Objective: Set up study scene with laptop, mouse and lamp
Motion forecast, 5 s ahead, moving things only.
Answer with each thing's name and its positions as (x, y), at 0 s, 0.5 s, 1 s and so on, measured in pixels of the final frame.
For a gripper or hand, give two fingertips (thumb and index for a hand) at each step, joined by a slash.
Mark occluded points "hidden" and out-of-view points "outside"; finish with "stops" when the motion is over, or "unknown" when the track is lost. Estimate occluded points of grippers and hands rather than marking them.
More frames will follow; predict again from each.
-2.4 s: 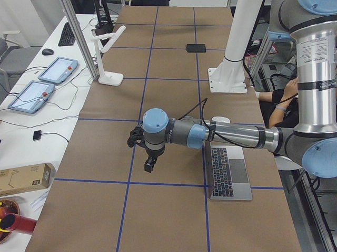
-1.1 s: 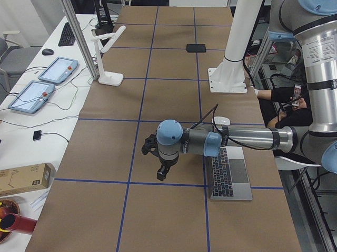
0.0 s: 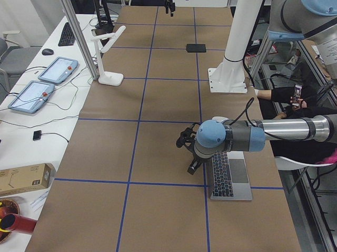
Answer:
robot's left gripper: (193, 170)/(204, 154) (198, 166)/(208, 150) (202, 168)/(211, 152) (204, 170)/(214, 154) (203, 170)/(214, 155) (201, 167)/(213, 153) (200, 164)/(213, 150) (200, 161)/(213, 148) (202, 158)/(214, 145) (205, 160)/(217, 146) (206, 161)/(218, 148)

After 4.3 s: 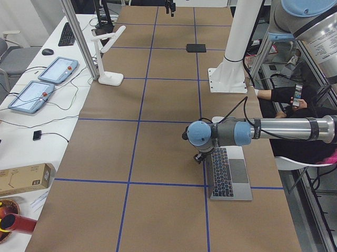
grey laptop: (228, 171) (228, 171) (228, 171) (228, 171) (228, 171) (228, 171) (228, 171) (228, 171) (229, 170) (230, 168) (225, 165)
robot's left gripper: (204, 159)/(216, 146) (206, 161)/(218, 148) (205, 161)/(217, 149) (203, 161)/(216, 151) (198, 157)/(210, 149) (199, 154)/(208, 150) (199, 155)/(208, 151) (199, 154)/(207, 152) (202, 154)/(205, 153) (204, 155)/(205, 154) (203, 152)/(204, 152)

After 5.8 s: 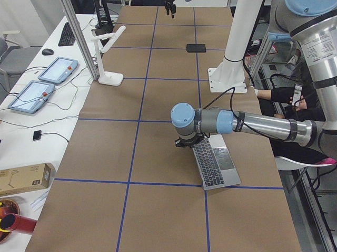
grey laptop: (214, 161) (194, 149) (182, 134) (171, 118) (161, 105) (156, 100) (150, 96) (150, 91) (148, 93) (146, 94) (146, 95)
robot's left gripper: (191, 146)/(192, 146) (172, 132)/(172, 131) (154, 112)/(155, 112) (149, 90)/(149, 90) (143, 75)/(144, 75) (135, 68)/(136, 68) (132, 69)/(133, 69) (135, 66)/(136, 66) (133, 68)/(134, 68) (131, 70)/(132, 70) (132, 71)/(132, 71)

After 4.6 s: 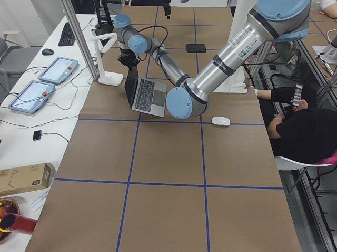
hand on the left: (284, 117)/(281, 114) (284, 117)/(281, 114) (284, 117)/(281, 114) (284, 117)/(281, 114) (284, 117)/(281, 114) (284, 117)/(281, 114) (284, 117)/(281, 114) (284, 117)/(281, 114) (291, 107)/(285, 103) (299, 93)/(290, 87) (298, 93)/(290, 87)
robot's left gripper: (131, 70)/(132, 70) (132, 72)/(132, 72) (132, 73)/(133, 73) (132, 75)/(133, 75) (127, 67)/(138, 68) (134, 71)/(148, 68) (152, 88)/(161, 78) (170, 98)/(173, 86) (177, 98)/(180, 86) stops
robot's right gripper: (169, 19)/(167, 16) (168, 19)/(166, 16) (167, 19)/(165, 16) (167, 19)/(165, 16) (166, 19)/(164, 16) (169, 23)/(168, 20) (180, 34)/(179, 31) (191, 40)/(189, 36) (195, 42)/(194, 39) (199, 45)/(197, 41) (201, 46)/(199, 42)

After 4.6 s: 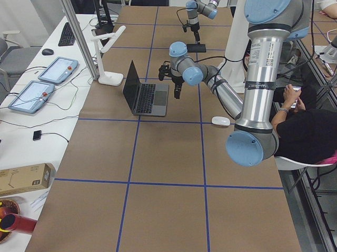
black mouse pad: (196, 48) (196, 48) (196, 48) (196, 48) (196, 48) (195, 48) (192, 48) (182, 44) (172, 41) (165, 41) (158, 42)
hand on the left: (300, 91)/(291, 85) (298, 94)/(290, 87) (296, 96)/(290, 90) (295, 98)/(290, 92) (295, 98)/(290, 91) (295, 99)/(290, 90) (295, 99)/(291, 90) outside outside outside outside
robot's left gripper: (178, 98)/(180, 86) (178, 100)/(181, 88) (178, 100)/(181, 88) (178, 100)/(181, 88) (178, 100)/(181, 88) (179, 100)/(182, 88) (180, 102)/(182, 90) (180, 107)/(181, 95) (185, 112)/(185, 99) (190, 116)/(189, 104) (199, 116)/(198, 105)
robot's right gripper: (199, 45)/(197, 41) (201, 47)/(199, 42) (203, 47)/(201, 44) (203, 47)/(202, 44) (203, 47)/(202, 44) (202, 46)/(202, 46) (199, 43)/(199, 43) (190, 37)/(190, 37) (177, 34)/(177, 34) (167, 37)/(167, 37) (161, 39)/(160, 39)

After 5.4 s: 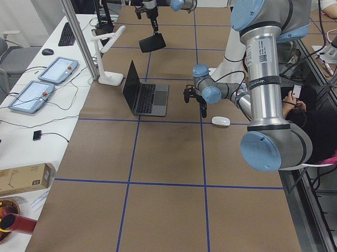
black mouse pad: (152, 43) (157, 56) (160, 65) stops
robot's left gripper: (204, 117)/(203, 106) (206, 118)/(206, 107) (208, 119)/(208, 108) (211, 121)/(211, 110) (213, 121)/(214, 111) (214, 124)/(215, 114) (217, 125)/(218, 115) (220, 125)/(221, 114) stops
robot's right gripper: (157, 36)/(157, 36) (161, 30)/(161, 29) (161, 31)/(160, 26) (160, 33)/(157, 27) (160, 35)/(156, 29) (161, 36)/(156, 30) (162, 36)/(157, 30) stops

